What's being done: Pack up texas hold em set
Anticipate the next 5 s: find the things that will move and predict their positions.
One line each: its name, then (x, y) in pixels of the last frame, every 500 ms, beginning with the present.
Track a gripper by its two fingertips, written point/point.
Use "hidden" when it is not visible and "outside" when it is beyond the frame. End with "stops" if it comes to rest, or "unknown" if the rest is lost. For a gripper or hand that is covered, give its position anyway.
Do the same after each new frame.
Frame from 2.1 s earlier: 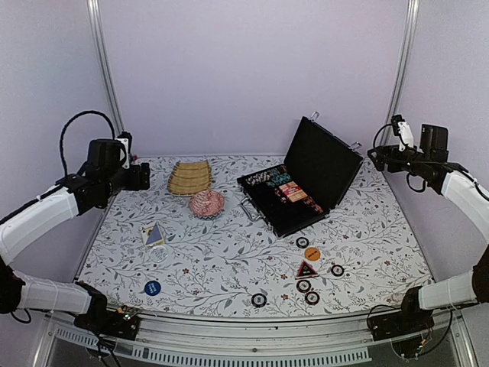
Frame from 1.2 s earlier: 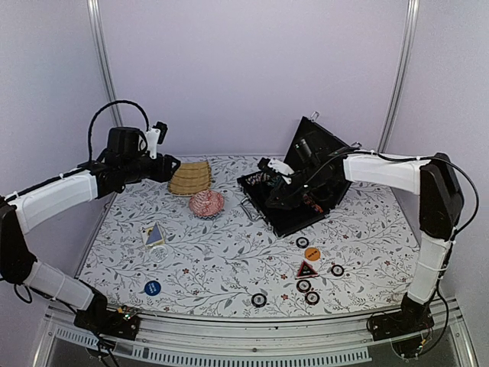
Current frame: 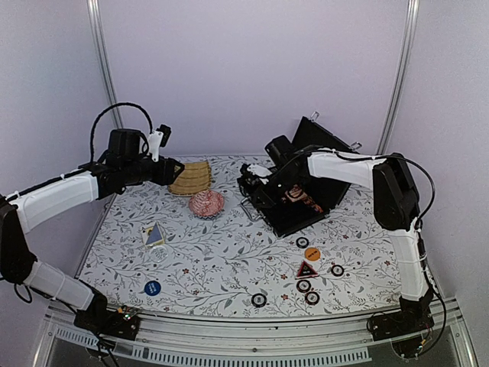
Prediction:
black poker case: (300, 180) (300, 180) (298, 181) (295, 184) (292, 187) (290, 191) (288, 195) (287, 196) (286, 195) stops
orange big blind button: (313, 254) (313, 254) (314, 256) (318, 260) (320, 263) (322, 265) stops
black poker chip: (302, 242) (302, 242) (305, 244) (310, 248) (317, 251) (323, 253) (330, 255) stops
row of black-and-white chips: hidden hidden hidden (249, 194) (248, 200) (247, 208) (246, 216) stops
robot's left gripper: (170, 164)/(184, 168) (174, 168)/(187, 172) (176, 169)/(190, 174) (179, 173)/(193, 178) (184, 176)/(198, 181) (201, 187)/(215, 193) (229, 214)/(243, 220) (225, 230)/(244, 235) (228, 232)/(248, 236) (230, 235)/(248, 239) (229, 236)/(248, 242)
robot's right gripper: (255, 206)/(260, 199) (255, 210)/(261, 203) (256, 211)/(259, 206) (262, 223)/(264, 218) (270, 244)/(269, 238) (285, 254)/(283, 243) (329, 214)/(333, 204) (337, 223)/(346, 219) (322, 228)/(329, 225) (318, 221)/(326, 219) (322, 211)/(329, 210)

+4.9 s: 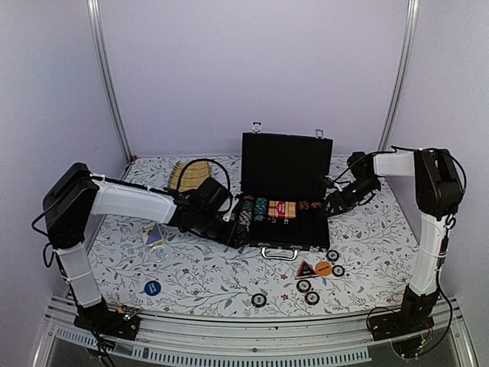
robot's left gripper: (230, 237)/(249, 243) (222, 228)/(242, 234) (221, 227)/(241, 233) (220, 227)/(237, 234) (224, 226)/(240, 242) (226, 221)/(239, 237) (228, 221)/(241, 237) (229, 219)/(242, 234) (223, 205)/(238, 218) (225, 198)/(240, 211) (243, 203)/(257, 220)
robot's right gripper: (320, 216)/(328, 214) (323, 199)/(323, 198) (316, 207)/(316, 207) (314, 206)/(315, 205) (319, 214)/(322, 211) (319, 215)/(321, 212) (319, 215)/(321, 212) (319, 217)/(321, 213) stops

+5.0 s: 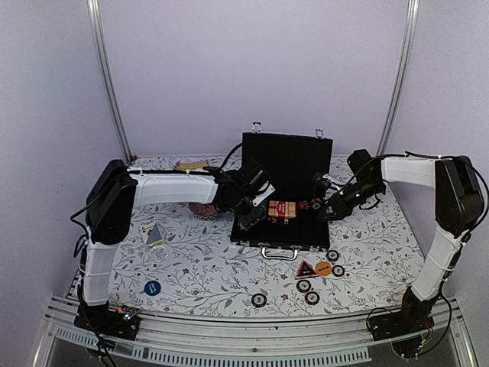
blue card deck: (153, 235) (153, 235) (153, 235) (153, 235) (153, 235) (153, 235) (153, 235) (158, 233) (163, 229) (176, 232) (183, 235)
robot's left gripper: (244, 203)/(257, 220) (250, 203)/(260, 222) (249, 196)/(259, 214) (247, 194)/(257, 211) (224, 176)/(241, 190) (136, 224)/(158, 223) (136, 235)/(158, 229) (142, 234)/(163, 228) (153, 227)/(173, 221) (175, 224)/(195, 224) (174, 225)/(196, 231)

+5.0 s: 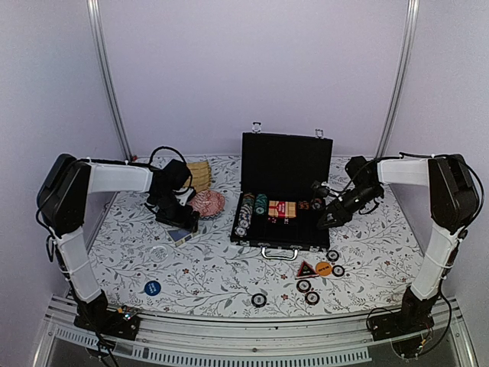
blue card deck: (183, 235) (183, 235) (183, 235) (191, 243) (194, 244) (201, 240) (254, 217) (278, 224) (282, 228) stops
robot's left gripper: (174, 225)/(196, 231) (175, 219)/(196, 229) (179, 226)/(199, 238) (188, 234)/(206, 246) (187, 237)/(205, 253) (193, 237)/(207, 248) (257, 203)/(267, 219) (274, 217)/(279, 235) (280, 221)/(282, 240) (279, 218)/(282, 240) (273, 197)/(280, 220)
robot's right gripper: (318, 227)/(320, 224) (318, 228)/(320, 224) (318, 229)/(320, 225) (317, 231)/(319, 227) (317, 232)/(318, 228) (317, 232)/(318, 228) (317, 233)/(318, 229) (317, 233)/(319, 229) (317, 233)/(319, 229) (317, 233)/(319, 230) (312, 218)/(314, 214)

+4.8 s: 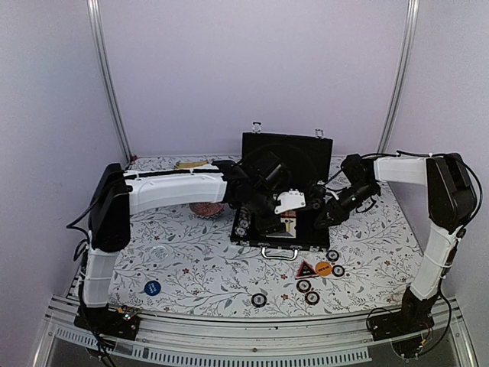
clear dealer button: (158, 254) (158, 254) (158, 254) (158, 254) (158, 254) (158, 254) (158, 254) (158, 254) (158, 254) (168, 248) (227, 216)
robot's left gripper: (280, 209)/(283, 233) (238, 211)/(250, 227) (232, 216)/(246, 229) (232, 215)/(246, 228) (227, 210)/(242, 223) (230, 230)/(242, 241) (216, 244)/(231, 256) (148, 237)/(170, 239) (148, 251)/(170, 252) (151, 253)/(168, 254) (200, 215)/(217, 217)
robot's right gripper: (315, 227)/(317, 223) (299, 208)/(301, 204) (281, 226)/(284, 223) (281, 227)/(284, 224) (284, 210)/(287, 204) (311, 227)/(314, 222) stops

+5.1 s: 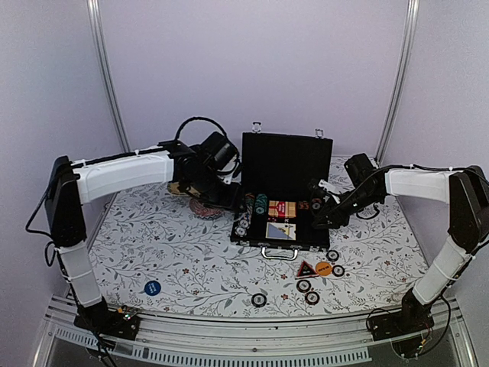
clear dealer button: (240, 209) (266, 221) (280, 231) stops
robot's left gripper: (228, 208)/(245, 211) (270, 217)/(285, 223) (274, 223)/(289, 229) (276, 224)/(290, 230) (277, 225)/(293, 232) (275, 215)/(296, 224) (216, 179)/(244, 184) (208, 199)/(233, 201) (210, 199)/(234, 201) (212, 202)/(236, 204) (213, 203)/(237, 205)
robot's right gripper: (313, 226)/(316, 220) (314, 225)/(317, 219) (314, 225)/(317, 219) (314, 226)/(316, 221) (314, 226)/(316, 220) (314, 222)/(317, 216) (309, 244)/(309, 235) (309, 274)/(305, 257) (311, 278)/(306, 259) (308, 279)/(303, 259) (307, 277)/(303, 260)

